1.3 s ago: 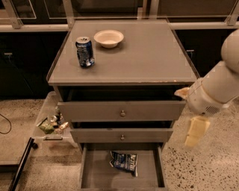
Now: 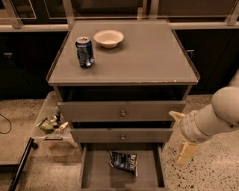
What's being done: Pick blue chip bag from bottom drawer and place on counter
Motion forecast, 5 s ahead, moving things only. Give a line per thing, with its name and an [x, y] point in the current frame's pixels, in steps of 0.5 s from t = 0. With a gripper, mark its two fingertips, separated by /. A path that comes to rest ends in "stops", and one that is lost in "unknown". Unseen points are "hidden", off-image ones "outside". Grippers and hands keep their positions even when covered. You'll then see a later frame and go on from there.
robot gripper: [169, 113]/[177, 164] [166, 119]/[171, 166] [162, 123]/[164, 167] [158, 128]/[159, 169] [156, 130]/[155, 170] [155, 131]/[151, 169] [153, 137]/[146, 170] [151, 138]/[144, 171] [146, 141]/[139, 173] [139, 144]/[133, 175] [134, 145]/[129, 175]

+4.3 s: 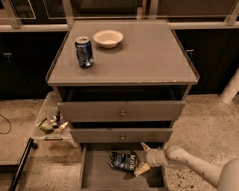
robot gripper: [142, 143]/[134, 174] [136, 144]/[130, 175] [131, 145]/[126, 175] [129, 146]/[124, 175] [128, 147]/[122, 176] [125, 150]/[122, 172] [123, 155]/[121, 165] [124, 155]/[122, 165] [124, 155]/[122, 164] [124, 155]/[123, 163] [125, 154]/[124, 162]

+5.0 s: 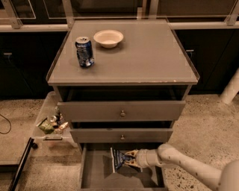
blue chip bag: [125, 160] [130, 159] [136, 156] [135, 155] [134, 150] [142, 134] [152, 112] [150, 101] [148, 81] [147, 62] [148, 51]
robot gripper: [125, 154]/[124, 162] [129, 153]/[130, 162] [137, 149]/[137, 159] [135, 148]/[136, 158] [134, 144]/[136, 155] [141, 127]/[144, 139] [150, 106]/[153, 118] [148, 94]/[152, 107] [146, 72]/[150, 87] [146, 52]/[149, 67] [147, 41]/[149, 56]

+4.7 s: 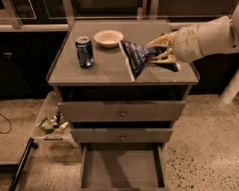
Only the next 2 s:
blue chip bag: [148, 56] [147, 49] [147, 49] [147, 53] [146, 55]
robot gripper: [147, 46]/[150, 61] [148, 39]/[149, 53] [147, 40]/[147, 52] [147, 44]/[145, 55] [146, 46]/[145, 56]

